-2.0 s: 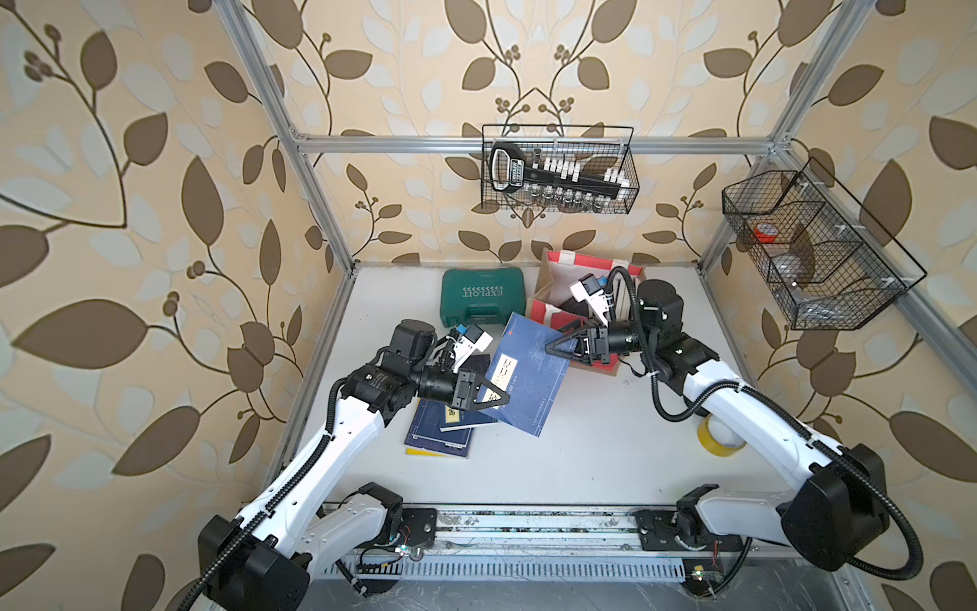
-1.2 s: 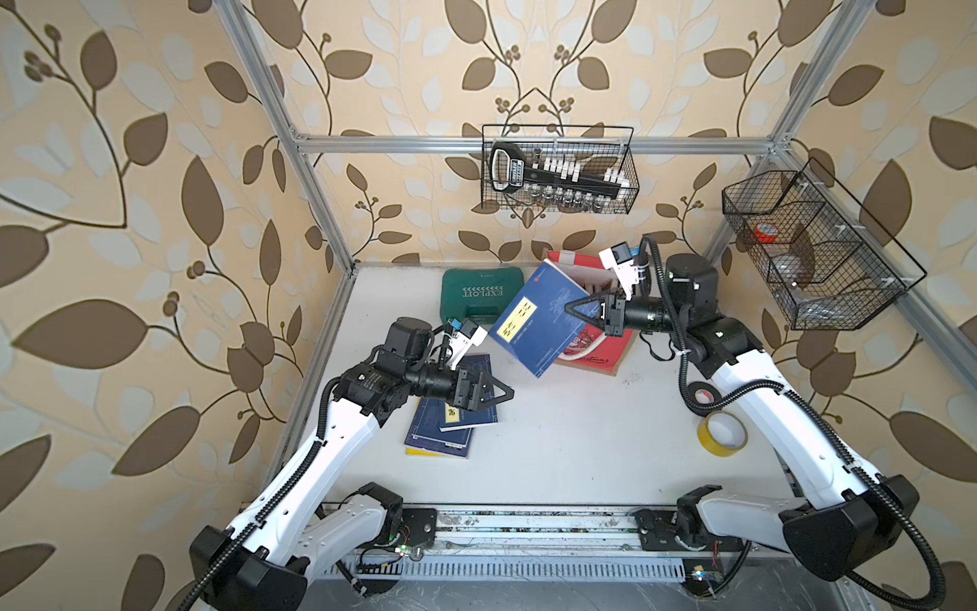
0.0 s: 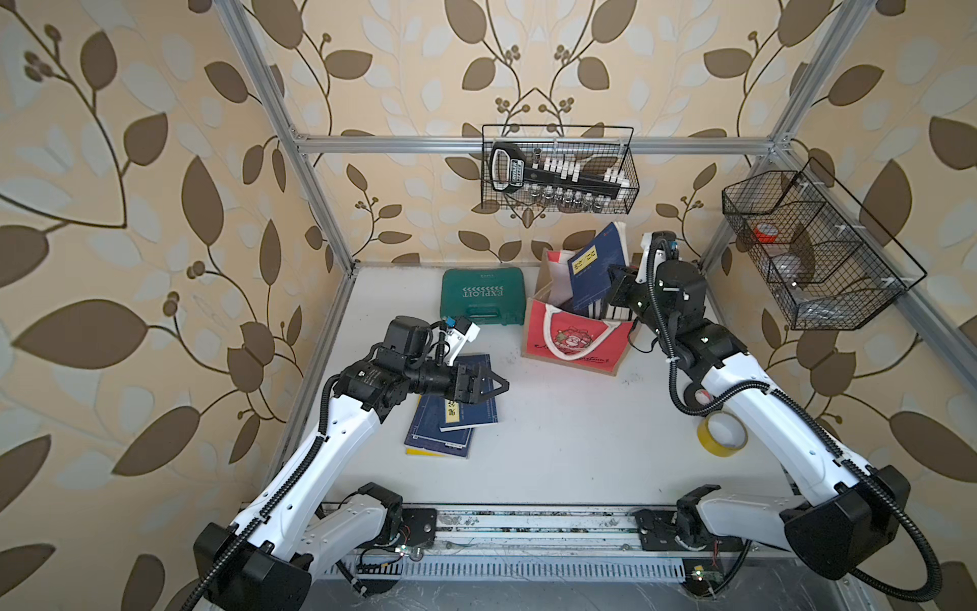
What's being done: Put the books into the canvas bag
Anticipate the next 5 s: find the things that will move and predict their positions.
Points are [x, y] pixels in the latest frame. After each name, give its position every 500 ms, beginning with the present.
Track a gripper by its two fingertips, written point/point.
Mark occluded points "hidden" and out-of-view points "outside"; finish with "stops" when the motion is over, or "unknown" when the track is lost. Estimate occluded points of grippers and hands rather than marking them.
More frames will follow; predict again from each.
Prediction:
blue book with yellow label: [598, 269] [588, 284] [577, 299] [574, 303] [573, 304] [572, 304] [572, 304] [573, 306] [576, 312] stops
robot's left gripper: [483, 381]/[507, 385] [483, 381]/[507, 385] [484, 381]/[507, 385] [483, 380]/[506, 384] [480, 369]/[508, 367] [502, 315]/[526, 302] [528, 301]/[547, 291] [536, 301]/[538, 301] [551, 320]/[553, 319] [542, 339]/[565, 336] [468, 349]/[501, 338]
robot's right gripper: [611, 267]/[614, 268] [590, 284]/[593, 285] [587, 290]/[594, 293] [594, 274]/[614, 283] [649, 283]/[676, 296] [635, 322]/[671, 330] [635, 334]/[670, 339] [630, 336]/[665, 340] [631, 335]/[667, 339] [614, 331]/[645, 328] [544, 383]/[568, 365]

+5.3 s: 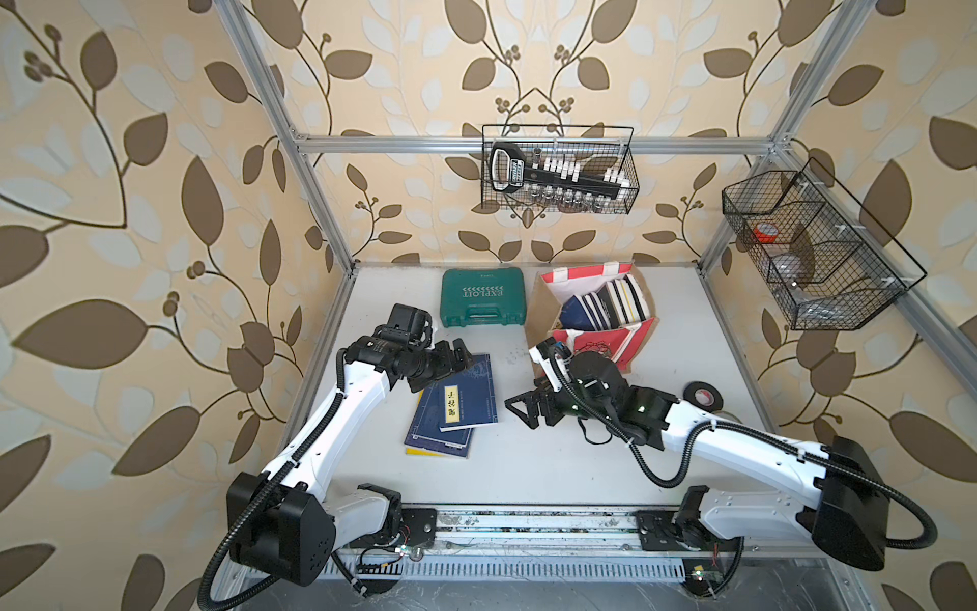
blue book with yellow label: [467, 391] [467, 391] [467, 391] [467, 390] [466, 387] [466, 385] [490, 345] [490, 341] [477, 373] [467, 399] [466, 400]
blue book with yellow label: [447, 406] [447, 406] [447, 406] [448, 406] [449, 405] [450, 405] [485, 365] [481, 365] [460, 391] [442, 411] [441, 412]
robot's left gripper: [438, 377]/[473, 361] [423, 396]/[455, 374] [434, 401]/[462, 378] [438, 403]/[465, 379] [440, 402]/[465, 376] [441, 400]/[465, 374] [459, 371]/[474, 347] [441, 358]/[461, 335] [365, 358]/[392, 326] [396, 380]/[416, 349] [425, 407]/[444, 377]
robot's right gripper: [507, 403]/[535, 384] [500, 407]/[530, 391] [481, 390]/[511, 380] [475, 378]/[499, 373] [473, 374]/[484, 372] [473, 371]/[475, 371] [503, 334]/[504, 334] [504, 330]/[506, 330] [473, 361]/[474, 360] [482, 389]/[484, 390] [480, 387]/[498, 391]

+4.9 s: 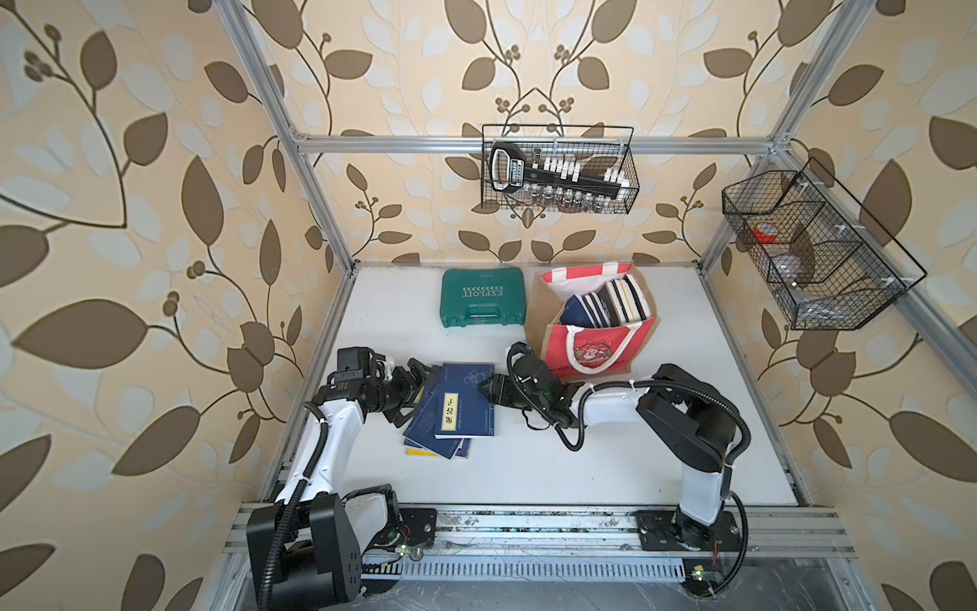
blue book with yellow label: [466, 400] [466, 400] [469, 383] [472, 367] [487, 340] [496, 338] [518, 367] [524, 379] [547, 332] [604, 267] [607, 267]
robot's left gripper: [420, 405]/[439, 374] [431, 411]/[450, 381] [435, 407]/[455, 378] [441, 387]/[459, 360] [466, 362]/[476, 342] [482, 349]/[483, 348] [499, 373]/[500, 372] [502, 383]/[503, 383] [495, 382]/[509, 383] [489, 380]/[507, 381] [487, 378]/[506, 379]
robot's right gripper: [480, 387]/[497, 390] [480, 407]/[495, 409] [481, 404]/[483, 405] [492, 378]/[494, 378] [516, 349]/[516, 349] [519, 352]/[522, 352] [543, 338]/[543, 335] [557, 365]/[556, 361] [568, 343]/[569, 343] [633, 271]/[635, 271] [633, 276]/[635, 276]

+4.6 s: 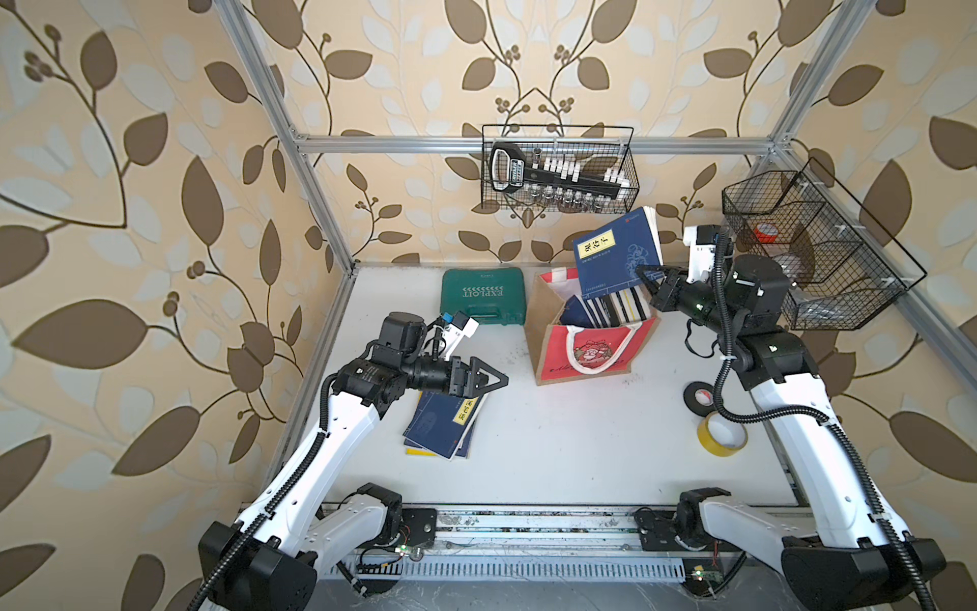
blue book with yellow label: [617, 254] [605, 270] [576, 288] [566, 301] [569, 311] stops
robot's left gripper: [489, 380]/[507, 381] [487, 378]/[506, 379] [487, 378]/[506, 379] [487, 378]/[505, 379] [484, 375]/[503, 374] [441, 380]/[467, 359] [429, 400]/[454, 373] [424, 405]/[448, 377] [432, 406]/[454, 378] [429, 405]/[451, 376] [424, 401]/[448, 373]
robot's right gripper: [639, 268]/[641, 268] [622, 282]/[624, 282] [581, 306]/[583, 306] [574, 313]/[578, 313] [579, 304]/[599, 303] [526, 349]/[556, 333] [478, 411]/[506, 399] [470, 412]/[498, 404] [473, 405]/[501, 401] stops

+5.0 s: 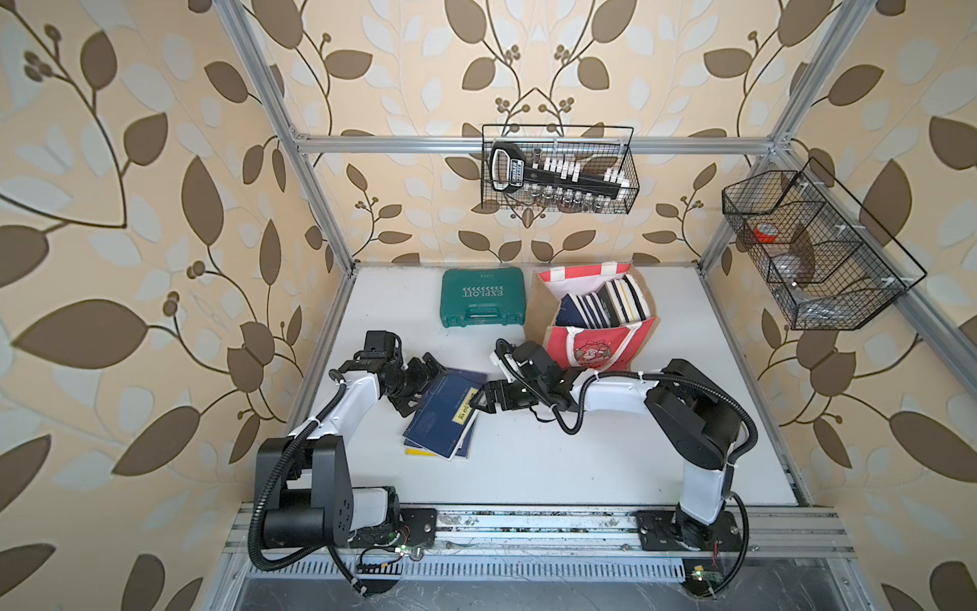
blue book with yellow label: [446, 414] [446, 414] [446, 414] [446, 414] [446, 414] [449, 412] [459, 401] [478, 397] [503, 396] [521, 391] [524, 389]
robot's left gripper: [424, 401]/[448, 373] [423, 401]/[447, 373] [426, 401]/[450, 373] [430, 407]/[453, 379] [431, 407]/[453, 378] [432, 406]/[454, 378] [437, 397]/[458, 369] [443, 376]/[462, 353] [464, 390]/[481, 371] [479, 383]/[494, 377] [509, 392]/[517, 395]
robot's right gripper: [471, 404]/[497, 400] [471, 403]/[496, 400] [468, 401]/[491, 398] [467, 402]/[489, 400] [473, 394]/[484, 393] [482, 386]/[483, 385] [491, 378]/[492, 378] [510, 370]/[511, 370] [527, 374]/[528, 373] [547, 376]/[548, 374] [557, 358]/[557, 357]

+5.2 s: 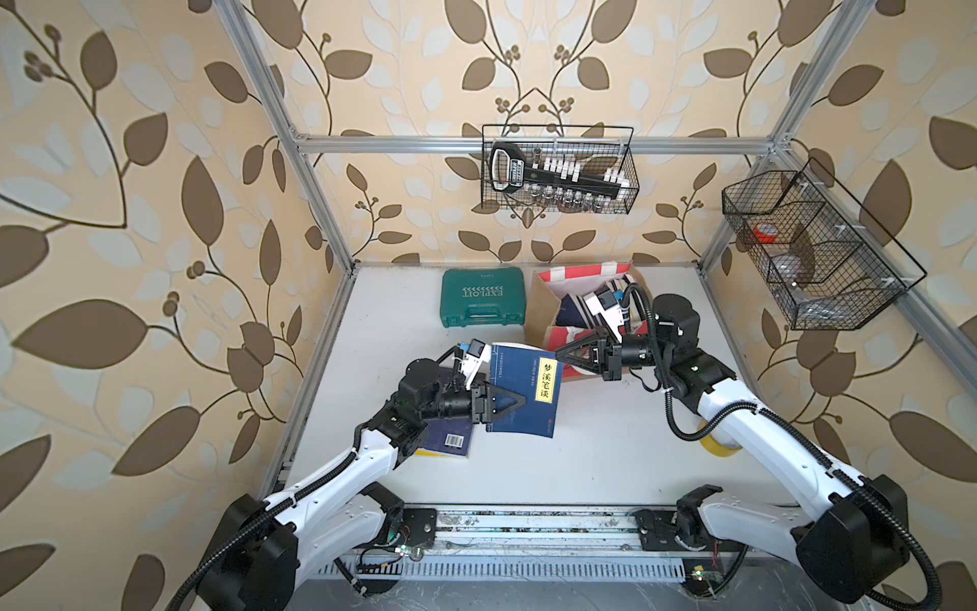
blue book with yellow label: [524, 390] [530, 383] [531, 395] [531, 404] [531, 402] [535, 390] [555, 343] [592, 287] [612, 275] [605, 274] [576, 284]
robot's left gripper: [518, 395]/[523, 398] [521, 387]/[522, 388] [518, 401]/[519, 402] [521, 410]/[521, 412] [521, 411]/[521, 412] [510, 396]/[524, 414] [454, 362]/[488, 365] [434, 363]/[472, 363] stops
robot's right gripper: [557, 355]/[557, 354] [574, 345]/[574, 341] [582, 373]/[576, 349] [563, 389]/[562, 364] [550, 383]/[549, 377] [551, 376]/[551, 373] [571, 339]/[572, 337] [615, 281]/[617, 281] [645, 258]/[648, 259] [617, 277]/[620, 277] [574, 291]/[576, 291]

